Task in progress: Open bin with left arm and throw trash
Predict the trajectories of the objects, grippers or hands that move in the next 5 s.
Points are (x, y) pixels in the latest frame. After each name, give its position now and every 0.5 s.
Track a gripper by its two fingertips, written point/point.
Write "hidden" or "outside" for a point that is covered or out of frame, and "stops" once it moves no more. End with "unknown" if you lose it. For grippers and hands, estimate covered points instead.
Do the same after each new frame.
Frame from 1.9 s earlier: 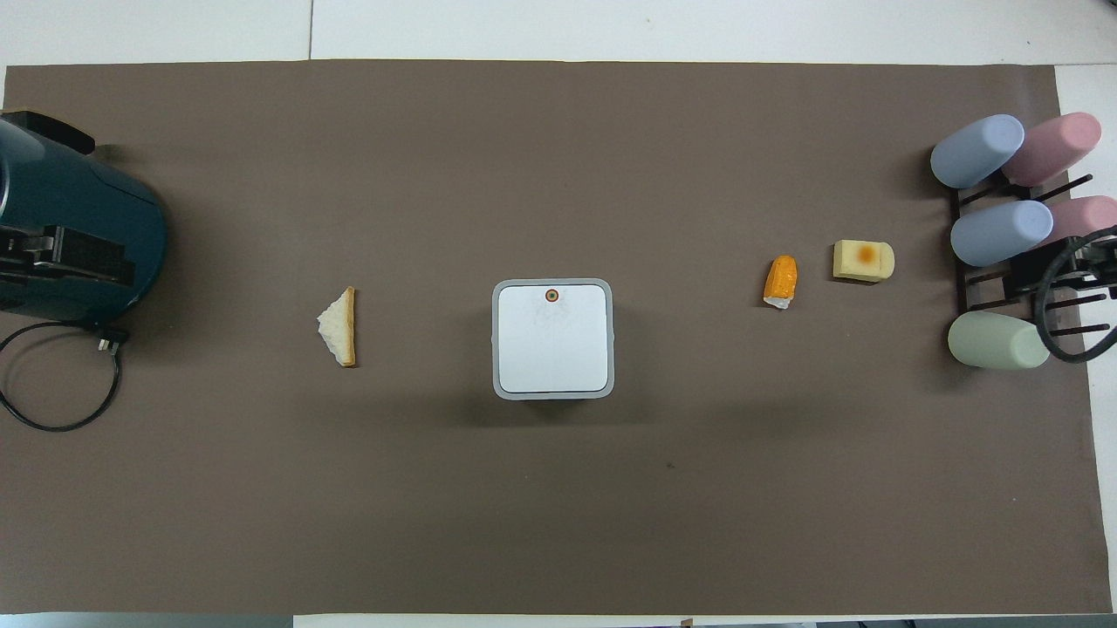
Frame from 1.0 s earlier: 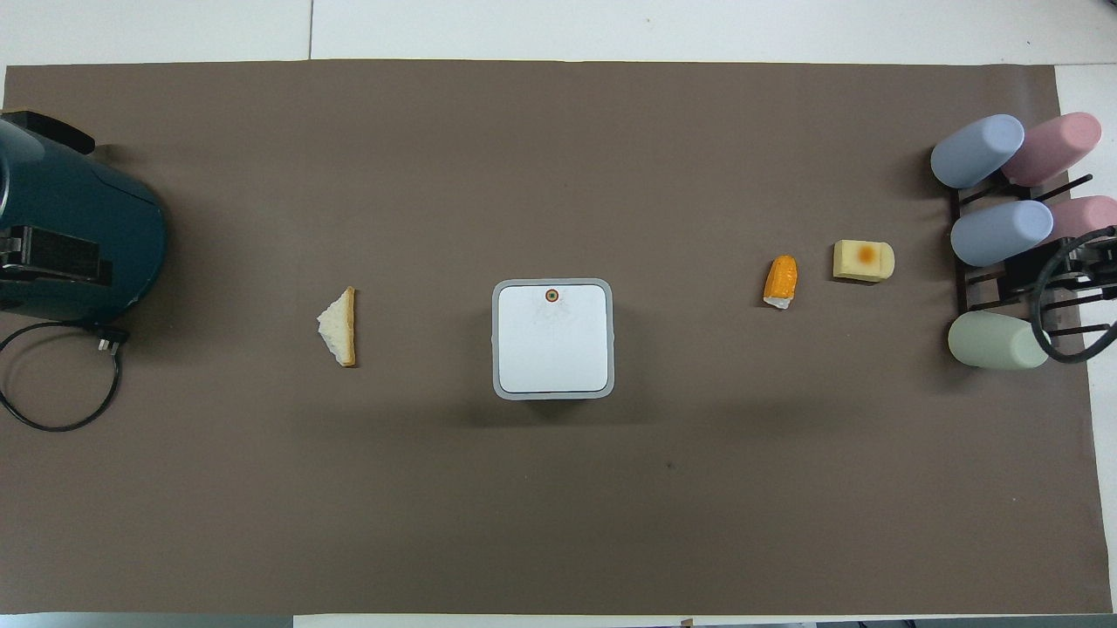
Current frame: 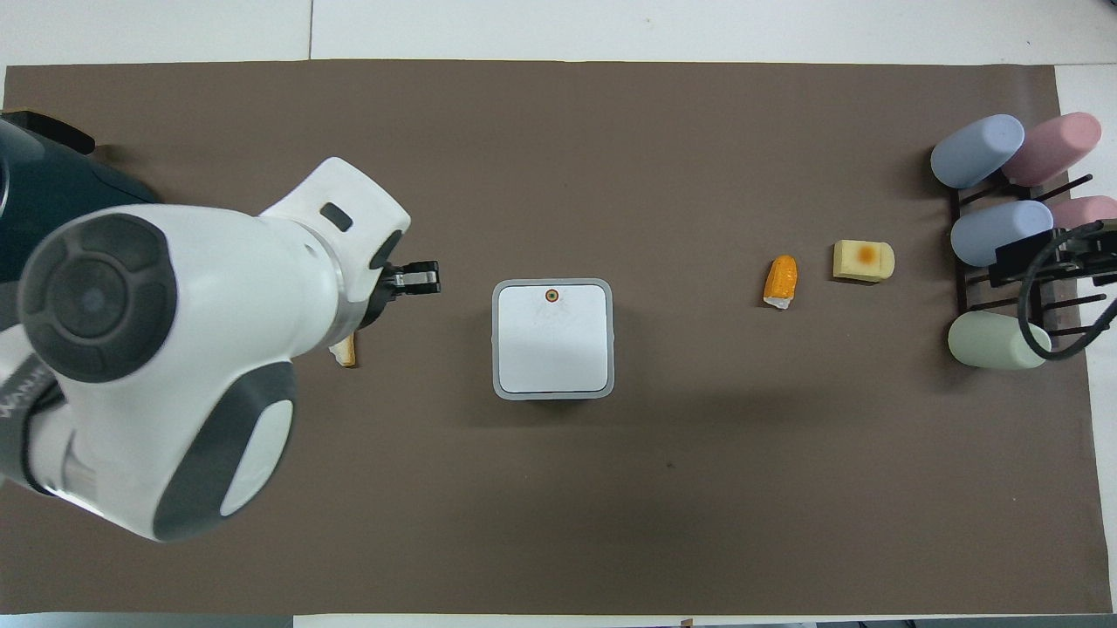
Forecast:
white bin lid: (552, 338) (552, 338) (552, 338) (552, 338) (552, 377) stops
triangular bread piece: (340, 326) (340, 326) (340, 326) (340, 326) hidden (340, 326) (340, 326) (340, 326) (346, 325) (336, 308) (392, 295)
orange food scrap: (780, 281) (780, 281) (780, 281) (780, 281) (780, 281) (783, 275) (685, 241) hidden hidden (550, 340) (550, 340)
robot's left gripper: (406, 278)/(405, 278) (521, 285)/(520, 285) (551, 284)/(550, 284) (550, 300)/(549, 300) (475, 329)/(474, 329) (380, 313)/(349, 312) (372, 320)/(303, 321) (376, 332)/(315, 335) (358, 331)/(334, 335) (342, 318)/(334, 320) (371, 290)/(361, 291)
robot's right gripper: (1093, 271)/(996, 273) (943, 233)/(865, 234) (835, 236)/(772, 236) (823, 258)/(764, 258) (811, 285)/(760, 282) (792, 287)/(770, 286) (714, 238)/(688, 232) (566, 278)/(540, 270) (562, 299)/(538, 287) (580, 314)/(526, 274) (738, 226)/(672, 205)

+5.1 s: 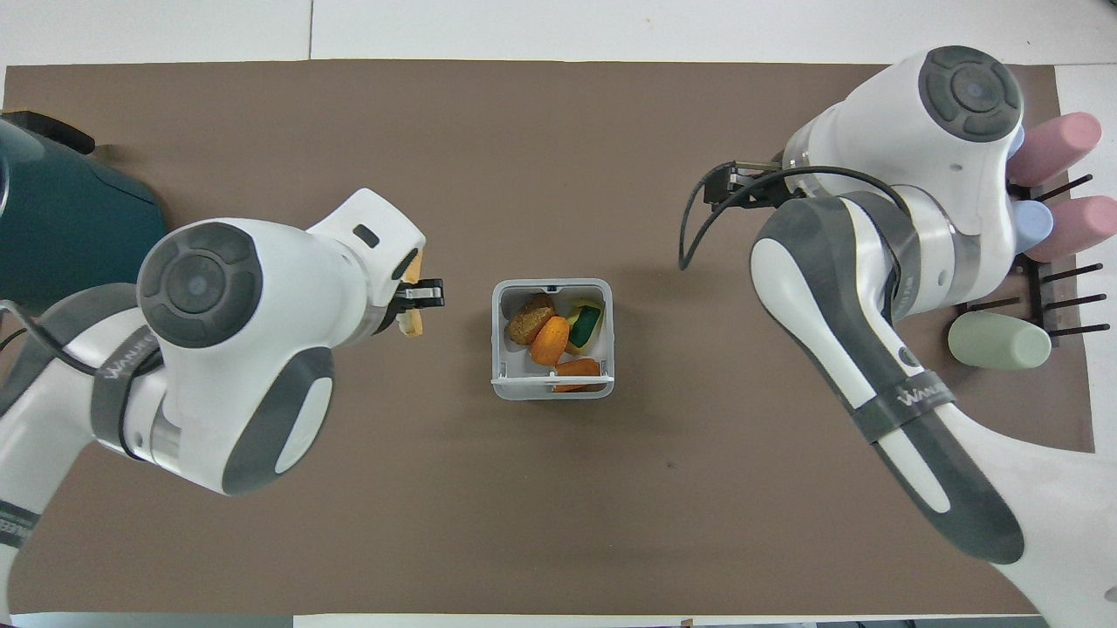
triangular bread piece: (408, 293) (549, 342) (561, 346) (558, 345) (558, 345) (558, 345) (558, 345) (558, 345) (558, 345) hidden (564, 352)
pale yellow food chunk: hidden (862, 260) (862, 260) (862, 260) hidden (593, 284) (547, 307) (533, 297) (530, 303) (553, 324) (553, 324)
robot's left gripper: (405, 295)/(395, 296) (536, 339)/(526, 338) (572, 344)/(515, 337) (463, 314)/(385, 316) (272, 274)/(194, 277) (161, 270)/(75, 274) (97, 267)/(2, 272) (69, 270)/outside (78, 274)/outside stops
robot's right gripper: (783, 214)/(714, 205) (873, 221)/(811, 243) (895, 243)/(840, 260) (882, 255)/(838, 265) (854, 236)/(844, 238) (636, 251)/(628, 249) (552, 294)/(540, 289) (584, 297)/(523, 268) (584, 309)/(518, 278) (607, 303)/(541, 270) (808, 224)/(729, 206)

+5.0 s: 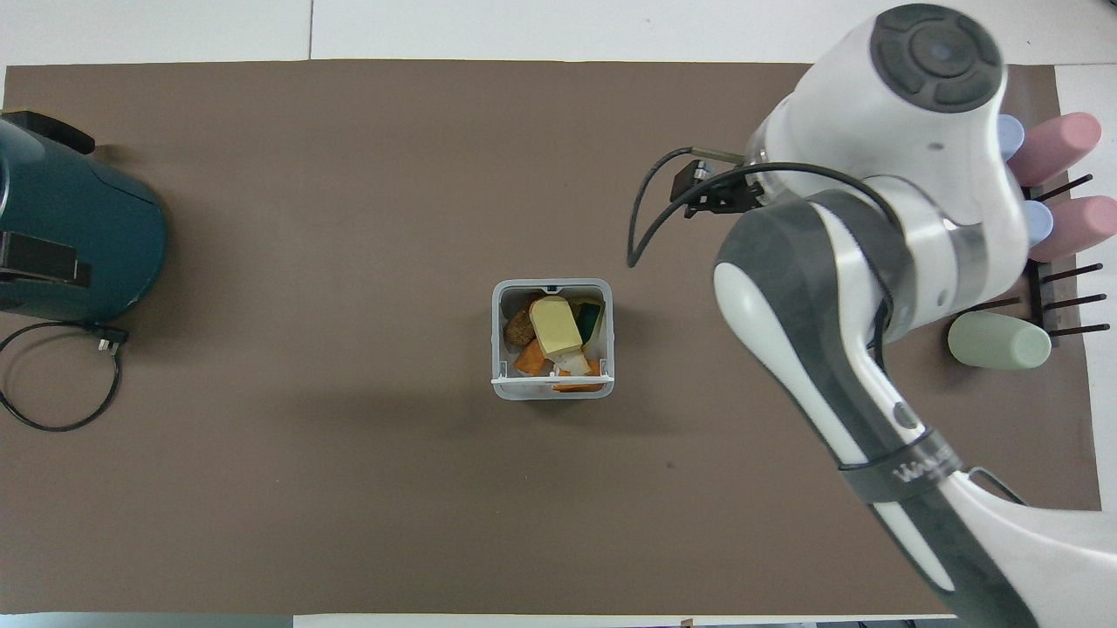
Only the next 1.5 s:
robot's right gripper: (793, 226)/(716, 208) (1043, 248)/(946, 238) (1081, 297)/(985, 290) (1099, 285)/(1003, 276)

